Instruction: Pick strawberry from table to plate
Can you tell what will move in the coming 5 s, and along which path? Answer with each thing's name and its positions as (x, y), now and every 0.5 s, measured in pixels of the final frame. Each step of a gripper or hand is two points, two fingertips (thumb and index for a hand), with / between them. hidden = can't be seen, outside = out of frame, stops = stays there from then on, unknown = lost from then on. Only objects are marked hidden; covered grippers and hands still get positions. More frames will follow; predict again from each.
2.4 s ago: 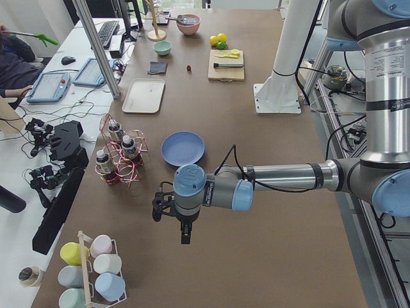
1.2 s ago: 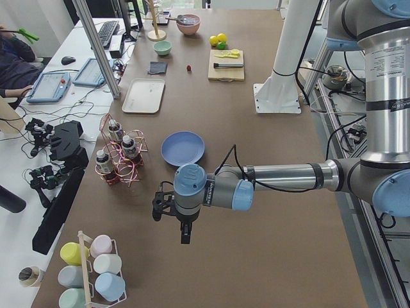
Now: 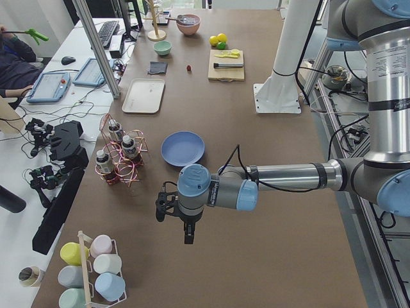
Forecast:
hand on the left: (6, 30)/(10, 35) (8, 35)/(11, 40) (9, 41)/(12, 44) outside outside outside outside outside (3, 35)/(8, 39) (4, 37)/(8, 40) (5, 39)/(8, 42)
robot's left gripper: (188, 239)/(189, 215) (189, 235)/(191, 211) (184, 224)/(186, 200) (177, 210)/(181, 187) (163, 191)/(167, 168) (162, 183)/(167, 161) (166, 178)/(171, 159) (172, 170)/(178, 155) (174, 168)/(177, 159) (174, 169)/(176, 161) (174, 164)/(175, 163)
robot's right gripper: (210, 10)/(208, 5) (210, 10)/(208, 5) (210, 10)/(208, 5) (210, 11)/(208, 7) (208, 11)/(206, 7) (200, 8)/(198, 3) (196, 18)/(194, 12) (195, 25)/(194, 18) stops

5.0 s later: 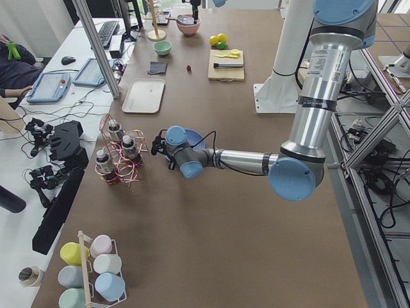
blue plate: (183, 146) (179, 139) (177, 123) (177, 103) (183, 99) (188, 96) stops
robot's left gripper: (174, 164)/(175, 163) (172, 159)/(172, 158) (168, 141)/(168, 140) (173, 119)/(173, 119) (181, 111)/(181, 110) (185, 109)/(185, 108) (185, 111)/(186, 104) (176, 127)/(179, 113) (161, 163)/(169, 147) (152, 193)/(163, 175) (152, 203)/(164, 183)
robot's right gripper: (195, 25)/(193, 19) (195, 25)/(194, 19) (195, 25)/(194, 19) (195, 25)/(194, 19) (195, 25)/(194, 19) (196, 25)/(194, 19) (195, 26)/(194, 19) (192, 31)/(192, 25) (191, 48)/(191, 42) (190, 61)/(190, 54) (186, 69)/(186, 62)

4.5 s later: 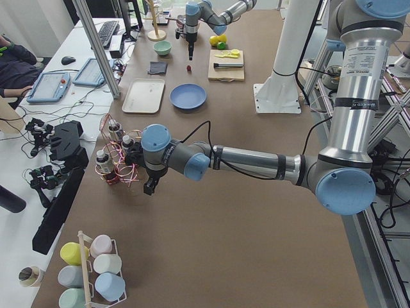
red strawberry: (188, 68) (188, 68) (188, 68) (188, 68) (188, 68) (186, 72) (188, 82) (189, 90) (189, 93) (189, 95) (190, 97)
robot's left gripper: (152, 192)/(163, 173) (152, 203)/(164, 183) (152, 204)/(164, 184) (151, 203)/(163, 183) (151, 203)/(162, 183) (152, 203)/(163, 183) (153, 207)/(164, 186) stops
robot's right gripper: (190, 61)/(190, 54) (186, 68)/(186, 62) (187, 71)/(187, 65) (187, 72)/(187, 67) (186, 71)/(187, 69) (183, 74)/(184, 71) (187, 85)/(188, 82) (188, 93)/(190, 90) (187, 96)/(189, 93) stops

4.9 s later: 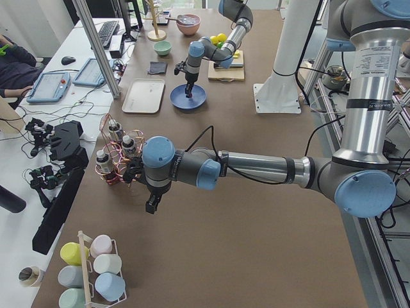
robot's left gripper: (154, 209)/(164, 188) (155, 209)/(165, 188) (157, 213)/(167, 191) (161, 220)/(169, 197) (162, 229)/(170, 205) (167, 235)/(174, 211) (175, 240)/(181, 216) (182, 243)/(187, 219) (185, 245)/(190, 220) (189, 247)/(193, 222) (190, 248)/(193, 223)
robot's right gripper: (187, 98)/(188, 95) (186, 99)/(189, 93) (178, 89)/(182, 81) (177, 59)/(179, 52) (181, 36)/(181, 29) (189, 17)/(187, 10) (202, 6)/outside (209, 6)/(209, 0) stops

